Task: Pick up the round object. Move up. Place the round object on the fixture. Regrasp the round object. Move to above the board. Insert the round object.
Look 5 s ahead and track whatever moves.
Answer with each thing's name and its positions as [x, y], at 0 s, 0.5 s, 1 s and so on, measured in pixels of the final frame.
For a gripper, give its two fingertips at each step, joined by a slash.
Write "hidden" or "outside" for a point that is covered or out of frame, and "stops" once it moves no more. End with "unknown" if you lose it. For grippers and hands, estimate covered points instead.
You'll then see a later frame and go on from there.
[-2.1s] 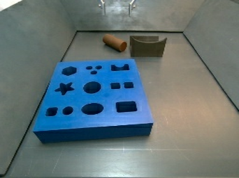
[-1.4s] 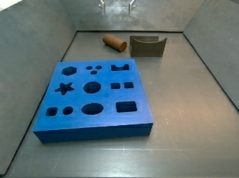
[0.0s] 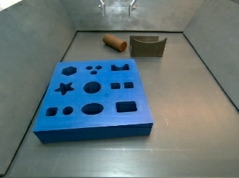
gripper: [129, 17]/[107, 17] [129, 24]/[107, 25] [127, 31]/[108, 34] [126, 35]/[109, 40] [124, 39]/[107, 45] [123, 43]/[107, 49] [122, 43]/[106, 49] [118, 44]/[111, 47] [120, 44]/[112, 46] stops

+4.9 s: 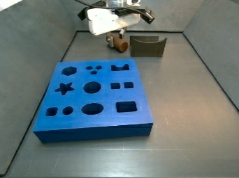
brown cylinder: [117, 42] [118, 36] [118, 29] [118, 21] [118, 9] [120, 5] [128, 28] [127, 31] [133, 23] [143, 7] [149, 0]
gripper: [121, 44]/[114, 46] [121, 42]/[114, 45] [122, 34]/[114, 37] [122, 23]/[114, 25] [123, 9]/[114, 11] [124, 6]/[115, 8] [132, 30]/[121, 31] [135, 36]/[123, 36] [144, 23]/[132, 23] [151, 6]/[140, 6] [155, 2]/[144, 3]

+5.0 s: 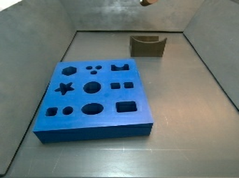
brown cylinder: [149, 0] [149, 2] [149, 4] [148, 22] [148, 35] [148, 38] stops
gripper: [155, 2]/[144, 3] [155, 2]/[144, 2] [154, 9]/[143, 9] [152, 28]/[143, 28] [152, 41]/[143, 40] [159, 40]/[138, 39] [162, 25]/[140, 24] [165, 12]/[141, 10] [171, 1]/outside [172, 2]/outside [171, 3]/outside

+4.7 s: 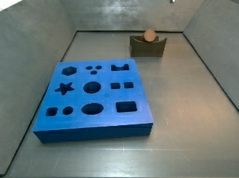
gripper: [171, 3]/outside [170, 3]/outside [169, 3]/outside [169, 2]/outside [168, 0]/outside outside outside outside [165, 2]/[139, 1] [160, 21]/[136, 20] [158, 35]/[136, 35]

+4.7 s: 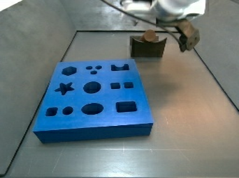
brown cylinder: [147, 38] [148, 31] [149, 23] [150, 15] [152, 0] [150, 0] [142, 4] [130, 14] [123, 20] [122, 22] [121, 25]
gripper: [159, 27]/[136, 26] [157, 39]/[136, 39] [152, 38]/[143, 38] [156, 18]/[146, 17] [158, 1]/outside outside [151, 5]/[138, 3] [139, 17]/[122, 15] [133, 24]/[114, 22] [133, 25]/[114, 23] [132, 27]/[113, 26]

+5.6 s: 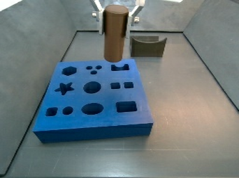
brown cylinder: [115, 33] [112, 41] [104, 52] [98, 58] [93, 64] [89, 71] [91, 69] [95, 72] [94, 79] [87, 86] [86, 87]
blue board with shaped holes: [94, 100] [94, 100] [94, 100] [94, 100] [94, 100] [94, 100] [94, 100] [96, 99] [96, 99] [89, 101] [89, 101]
gripper: [126, 37]/[107, 34] [122, 42]/[104, 38] [113, 55]/[96, 52] [102, 62]/[85, 59] [102, 66]/[85, 63] [99, 73]/[82, 70] [100, 71]/[83, 68] [104, 75]/[88, 72] [104, 80]/[88, 77] [96, 89]/[80, 87] [95, 90]/[80, 88]

